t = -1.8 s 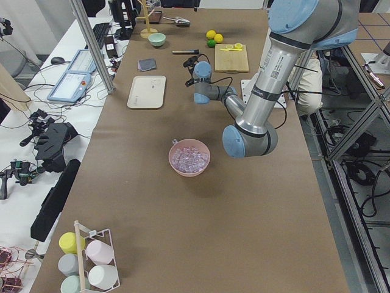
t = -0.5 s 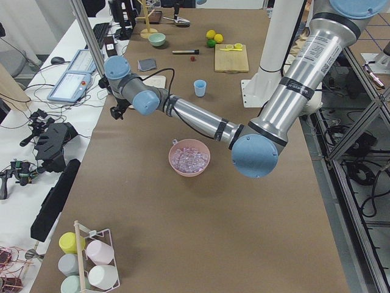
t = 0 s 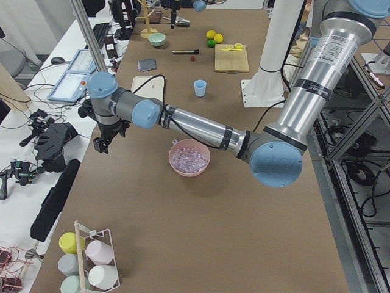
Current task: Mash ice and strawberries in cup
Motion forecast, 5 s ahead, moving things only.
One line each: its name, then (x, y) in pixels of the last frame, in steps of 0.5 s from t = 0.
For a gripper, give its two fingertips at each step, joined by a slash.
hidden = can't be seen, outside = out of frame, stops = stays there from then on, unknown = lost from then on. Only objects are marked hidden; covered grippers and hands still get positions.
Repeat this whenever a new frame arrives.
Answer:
small red strawberry: (193, 59) (193, 59) (193, 59) (193, 59) (192, 58) (192, 58) (190, 58) (188, 60) (186, 61) (188, 65) (194, 72)
robot's left gripper: (106, 152)/(122, 138) (106, 161)/(122, 146) (106, 159)/(123, 145) (109, 159)/(126, 144) (115, 160)/(131, 145) (119, 164)/(135, 149) (120, 166)/(137, 151) stops
robot's right gripper: (172, 31)/(172, 27) (182, 48)/(181, 43) (191, 59)/(189, 53) (195, 63)/(192, 56) (196, 63)/(193, 58) (193, 62)/(193, 60) (189, 58)/(188, 56) (185, 58)/(183, 56) (184, 63)/(183, 61) (192, 72)/(190, 70) (200, 78)/(197, 77)

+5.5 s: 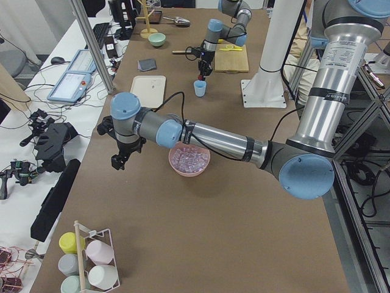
steel muddler with black tip: (186, 52) (186, 52) (186, 52) (186, 52) (186, 52) (186, 52) (186, 52) (186, 52) (185, 51) (181, 49) (178, 47)
robot's left gripper: (122, 168)/(138, 153) (123, 170)/(139, 155) (123, 170)/(138, 155) (119, 165)/(135, 150) (113, 158)/(130, 144) (109, 150)/(126, 137) (108, 145)/(125, 133) (102, 142)/(121, 131) stops
robot's right gripper: (203, 81)/(200, 80) (203, 83)/(200, 79) (202, 79)/(195, 74) (184, 62)/(180, 57) (175, 44)/(175, 38) (173, 46)/(175, 39) (176, 52)/(177, 45) (178, 55)/(179, 48) (179, 57)/(180, 50) (179, 56)/(180, 53) (173, 52)/(173, 50)

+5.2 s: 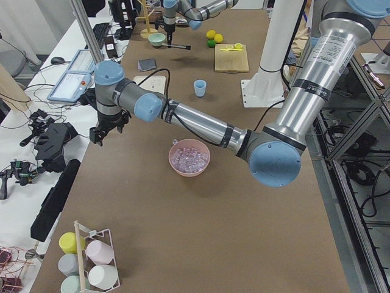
steel muddler with black tip: (177, 46) (169, 41) (171, 46) (172, 51) (179, 57) (186, 61) (192, 64) (195, 67) (196, 70) stops
robot's left gripper: (100, 144)/(119, 133) (96, 153)/(115, 141) (101, 175)/(116, 159) (107, 192)/(120, 174) (110, 201)/(122, 181) (111, 204)/(123, 184) (114, 208)/(126, 188) (115, 210)/(127, 190) (117, 213)/(129, 193) stops
robot's right gripper: (170, 50)/(170, 47) (161, 43)/(161, 41) (160, 42)/(159, 40) (165, 49)/(164, 47) (172, 53)/(171, 51) (184, 57)/(183, 56) (189, 60)/(188, 58) (191, 64)/(190, 62) (191, 67)/(190, 65) (192, 69)/(191, 67) (193, 70)/(192, 68)

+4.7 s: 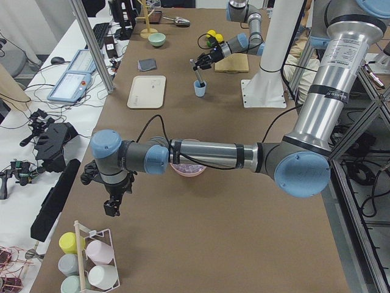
steel muddler with black tip: (197, 74) (197, 71) (196, 70) (195, 72) (193, 73) (183, 63) (173, 53) (175, 48) (176, 43) (178, 46) (179, 48)
robot's left gripper: (117, 214)/(129, 194) (117, 215)/(129, 195) (118, 216)/(130, 196) (119, 217)/(130, 196) (117, 216)/(129, 196) (115, 214)/(127, 193) (107, 204)/(121, 184) (104, 189)/(118, 171) (100, 173)/(116, 156) (99, 164)/(115, 147) (103, 161)/(118, 145)
robot's right gripper: (192, 70)/(191, 68) (192, 69)/(191, 67) (190, 64)/(189, 61) (189, 68)/(187, 66) (189, 71)/(188, 69) (184, 64)/(183, 62) (167, 51)/(166, 50) (164, 44)/(163, 42) (169, 45)/(169, 44) (173, 49)/(173, 47) (173, 51)/(174, 50)

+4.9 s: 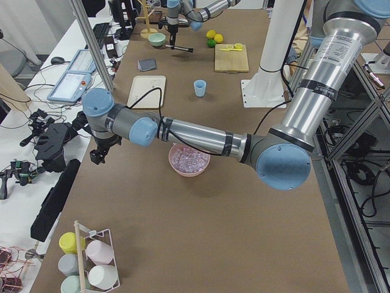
robot's left gripper: (103, 162)/(118, 145) (102, 159)/(117, 142) (102, 158)/(117, 142) (102, 158)/(117, 142) (100, 154)/(114, 138) (96, 161)/(109, 143) (95, 168)/(106, 150) (102, 185)/(111, 166) (104, 182)/(113, 164) (104, 175)/(113, 157) (105, 174)/(113, 156)
robot's right gripper: (173, 51)/(173, 49) (176, 53)/(176, 52) (177, 55)/(177, 53) (176, 54)/(177, 50) (171, 42)/(172, 37) (165, 23)/(165, 17) (167, 13)/(166, 6) (172, 10)/(171, 3) (174, 13)/(172, 6) stops

